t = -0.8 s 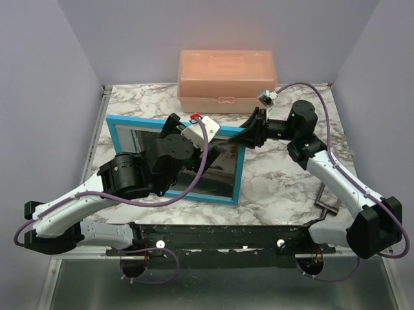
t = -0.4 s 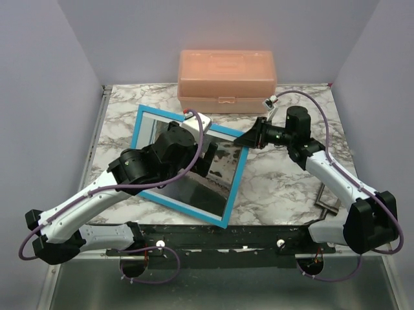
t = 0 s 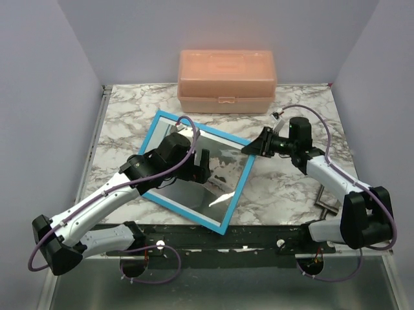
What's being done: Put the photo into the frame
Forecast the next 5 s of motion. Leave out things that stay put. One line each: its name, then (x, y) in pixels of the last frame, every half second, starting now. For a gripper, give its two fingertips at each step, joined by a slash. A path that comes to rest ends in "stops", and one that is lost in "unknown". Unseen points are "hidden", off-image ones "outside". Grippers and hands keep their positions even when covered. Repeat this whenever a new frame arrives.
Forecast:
blue picture frame with photo: (192, 168) (199, 174) (201, 175) (201, 175) (203, 176) (206, 179) (217, 183) (234, 178) (235, 170) stops
robot's left gripper: (187, 168)/(210, 173) (177, 178)/(199, 178) (170, 190)/(191, 184) (165, 206)/(183, 195) (169, 202)/(186, 190) (169, 200)/(185, 190) (176, 188)/(193, 182) (204, 157)/(221, 154) (198, 156)/(219, 157) (173, 161)/(196, 163) (178, 199)/(198, 193)
robot's right gripper: (244, 149)/(247, 150) (250, 156)/(263, 162) (250, 153)/(265, 160) (246, 148)/(261, 155) (241, 153)/(256, 158) (246, 181)/(262, 186) (248, 208)/(266, 213) (243, 225)/(262, 231) (224, 204)/(243, 208) (221, 176)/(240, 179) (259, 138)/(276, 147)

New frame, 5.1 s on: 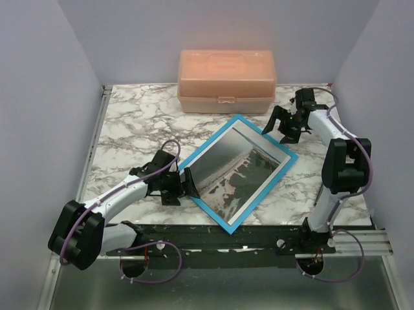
robot's left gripper: (181, 203)/(199, 196) (190, 205)/(205, 195) (193, 200)/(207, 188) (184, 183)/(200, 173) (183, 161)/(200, 154) (181, 166)/(198, 159) (173, 158)/(191, 150) (147, 138)/(167, 131) (128, 153)/(150, 148) (124, 147)/(147, 144) (123, 142)/(146, 139)
robot's right gripper: (263, 133)/(280, 142) (265, 127)/(281, 136) (265, 138)/(280, 147) (270, 154)/(287, 164) (271, 173)/(288, 183) (270, 168)/(288, 178) (272, 160)/(290, 170) (284, 140)/(302, 147) (287, 157)/(306, 163) (287, 142)/(306, 146) (281, 142)/(300, 144)

